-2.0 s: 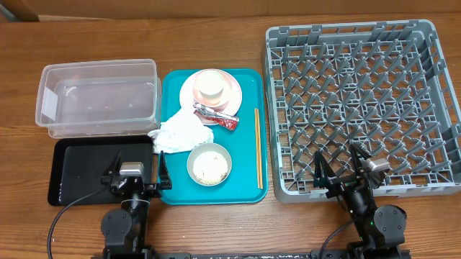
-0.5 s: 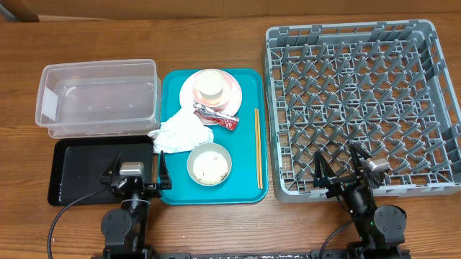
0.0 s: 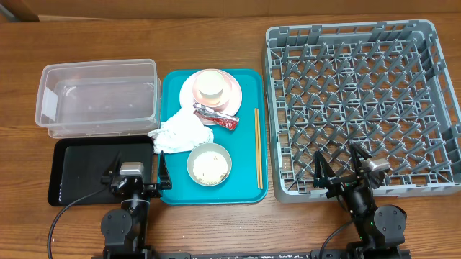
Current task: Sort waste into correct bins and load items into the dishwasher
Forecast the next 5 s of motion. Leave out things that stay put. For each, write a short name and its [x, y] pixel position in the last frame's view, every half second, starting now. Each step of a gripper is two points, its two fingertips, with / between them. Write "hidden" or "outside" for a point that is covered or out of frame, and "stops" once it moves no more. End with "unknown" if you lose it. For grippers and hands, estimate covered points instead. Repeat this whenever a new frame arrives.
robot's left gripper: [122, 152]/[162, 152] [121, 151]/[161, 151] [137, 147]/[177, 156] [144, 130]/[182, 134] [166, 127]/[166, 127] [168, 144]/[188, 133] [172, 144]/[189, 130] [171, 141]/[189, 127] [170, 131]/[191, 121] [171, 133]/[197, 131] [177, 137]/[194, 137]

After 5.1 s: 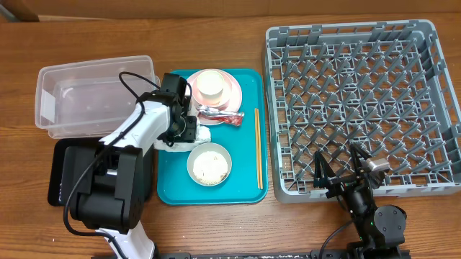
crumpled white napkin: [182, 133] [179, 116] hidden [114, 102] stops
robot's left gripper: [180, 137]/[191, 138] [184, 122]/[184, 122] [144, 79]/[145, 79] [108, 89]/[108, 89] [103, 110]/[126, 102] [103, 109]/[103, 109] [191, 99]/[213, 101] [207, 104]/[228, 114] [208, 106]/[228, 116] [209, 112]/[227, 122] [211, 118]/[227, 127]

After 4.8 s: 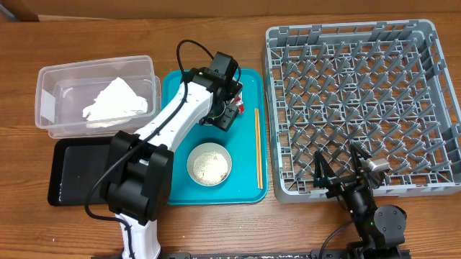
red and silver wrapper: [224, 112] [224, 112] [224, 111] [222, 110] [213, 107] [176, 100] [121, 99] [114, 103] stops
robot's left gripper: [211, 115]/[228, 124] [214, 116]/[227, 123] [216, 114]/[227, 120] [219, 115]/[225, 119] [214, 121]/[214, 121] [188, 91]/[188, 91] [118, 90]/[120, 90] [112, 105]/[132, 95] [190, 119]/[211, 118] [238, 163]/[247, 166] [228, 169]/[239, 171]

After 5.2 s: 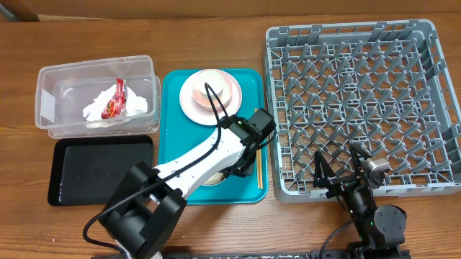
small grey bowl: [209, 164] [209, 164] [197, 158] [157, 155] [129, 160] [125, 170] [131, 172] [140, 170] [123, 166] [101, 159] [94, 142]
white rice leftovers: [210, 168] [210, 168] [198, 162] [158, 158] [130, 162] [122, 173] [127, 177] [135, 176] [120, 175] [99, 183] [98, 180]
robot's left gripper: [225, 167]/[235, 169] [228, 169]/[229, 169] [218, 161]/[218, 161] [172, 143]/[172, 143] [145, 147]/[146, 147] [140, 159]/[140, 159] [136, 162]/[136, 161] [146, 159]/[146, 159] [127, 155]/[127, 155] [100, 150]/[100, 150] [93, 140]/[93, 139]

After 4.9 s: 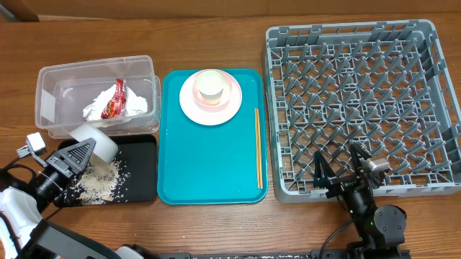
small grey bowl: [95, 144] [91, 136] [92, 135] [95, 137] [116, 124] [177, 141] [187, 156] [190, 159] [193, 161] stops
robot's left gripper: [93, 140]/[93, 140] [89, 135]/[89, 135] [88, 134]/[88, 134] [89, 135]/[89, 135] [125, 115]/[125, 115] [195, 138]/[195, 138] [210, 156]/[210, 156] [208, 158]/[208, 158] [203, 158]/[215, 158] [175, 100]/[192, 95] [90, 110]/[121, 84]
robot's right gripper: [317, 152]/[351, 144] [317, 152]/[351, 144] [317, 152]/[351, 144] [317, 152]/[351, 144] [317, 152]/[351, 144] [317, 152]/[351, 144] [317, 152]/[351, 144] [317, 152]/[351, 144] [317, 152]/[351, 144] [317, 152]/[350, 142] [315, 115]/[349, 106]

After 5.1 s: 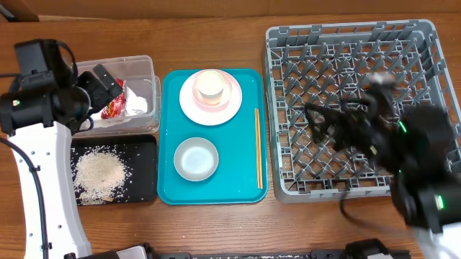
robot's right gripper: [299, 106]/[332, 99] [202, 144]/[230, 130] [235, 130]/[238, 130] [247, 135]/[255, 135] [247, 140]/[260, 139] [241, 140]/[255, 139] [237, 138]/[252, 134] [234, 147]/[249, 143] [234, 147]/[249, 143] [229, 147]/[245, 143] [231, 141]/[247, 136]

